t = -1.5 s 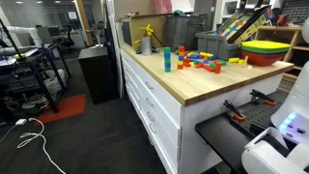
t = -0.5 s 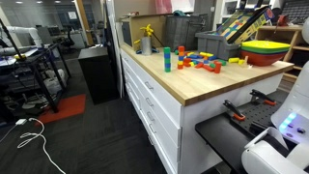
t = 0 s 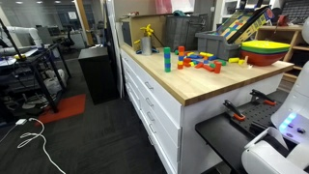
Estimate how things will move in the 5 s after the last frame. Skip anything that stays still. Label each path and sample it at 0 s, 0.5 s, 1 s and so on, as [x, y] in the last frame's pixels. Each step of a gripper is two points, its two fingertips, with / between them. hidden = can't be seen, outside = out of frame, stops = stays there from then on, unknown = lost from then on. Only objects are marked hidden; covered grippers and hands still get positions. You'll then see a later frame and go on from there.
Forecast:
gripper: [257, 7]/[242, 10] [256, 8]/[242, 10] [250, 12]/[235, 13] [245, 19]/[229, 21] [244, 20]/[229, 21] [235, 27]/[221, 28] [235, 41]/[221, 43] [239, 53]/[225, 55] [242, 58]/[228, 61] stops

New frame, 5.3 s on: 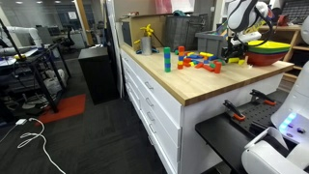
small yellow block: [241, 62] [241, 62] [242, 62] [243, 62] [243, 62] [243, 62] [243, 62] [244, 62] [244, 62] [247, 63] [248, 63]
gripper: [241, 59]/[227, 62] [240, 60]/[227, 64] [234, 62]/[221, 65] [228, 59]/[215, 61] [235, 56]/[222, 59] [237, 59]/[224, 62] [240, 59]/[227, 63] [241, 59]/[228, 63] [242, 59]/[228, 63] [241, 64]/[227, 67] [240, 59]/[226, 62]

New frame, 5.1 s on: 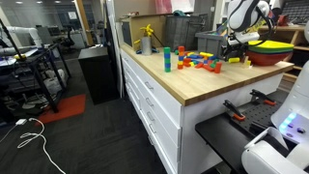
small yellow block: [248, 63] [248, 63] [248, 63] [248, 63] [247, 63] [247, 63] [247, 63] [247, 63] [247, 63] [245, 63] [240, 64]
gripper: [241, 58]/[226, 61] [245, 55]/[230, 58] [245, 57]/[231, 61] [246, 60]/[231, 64] [241, 62]/[227, 65] [233, 63]/[219, 64] [239, 58]/[225, 61] [245, 58]/[230, 62] [245, 60]/[231, 64] [245, 60]/[231, 64] [241, 62]/[226, 65]

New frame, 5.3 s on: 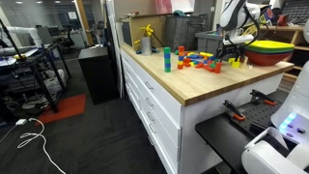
small yellow block: [236, 64] [234, 64] [233, 64] [233, 64] [234, 64] [235, 64] [235, 62] [226, 54] [216, 46] [210, 42] [206, 39]
gripper: [236, 62]/[221, 64] [233, 57]/[219, 58] [237, 55]/[223, 57] [239, 58]/[227, 61] [240, 61]/[229, 65] [238, 64]/[232, 66] [236, 63]/[232, 64] [231, 54]/[227, 55] [217, 47]/[213, 47] [210, 42]/[205, 42] [206, 37]/[201, 38]

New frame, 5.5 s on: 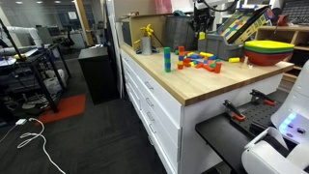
small yellow block: [202, 36] [195, 34] [188, 33] [184, 32] [182, 32] [180, 32] [173, 33] [168, 32] [165, 34] [165, 36] [167, 38]
gripper: [204, 37]/[198, 38] [196, 36]/[191, 37] [190, 34]/[184, 35] [186, 33]/[180, 34] [186, 34]/[180, 34] [182, 34]/[176, 35] [175, 35]/[169, 35] [170, 34]/[164, 34] [166, 36]/[161, 37] [166, 38]/[161, 38] [168, 40]/[163, 40]

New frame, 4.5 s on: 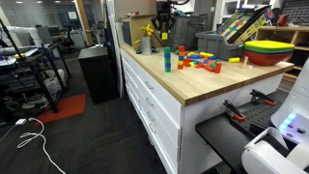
small yellow block: [165, 36] [167, 38] [167, 41] [167, 43] [168, 43] [168, 44] [168, 44] [168, 44] [168, 44] [166, 44] [165, 44]
gripper: [166, 38]/[161, 38] [168, 40]/[163, 41] [169, 43]/[164, 43] [169, 44]/[164, 45] [170, 44]/[165, 45] [170, 45]/[165, 46] [170, 46]/[165, 46] [170, 46]/[165, 47] [170, 46]/[165, 47] [170, 46]/[165, 47] [173, 44]/[161, 46]

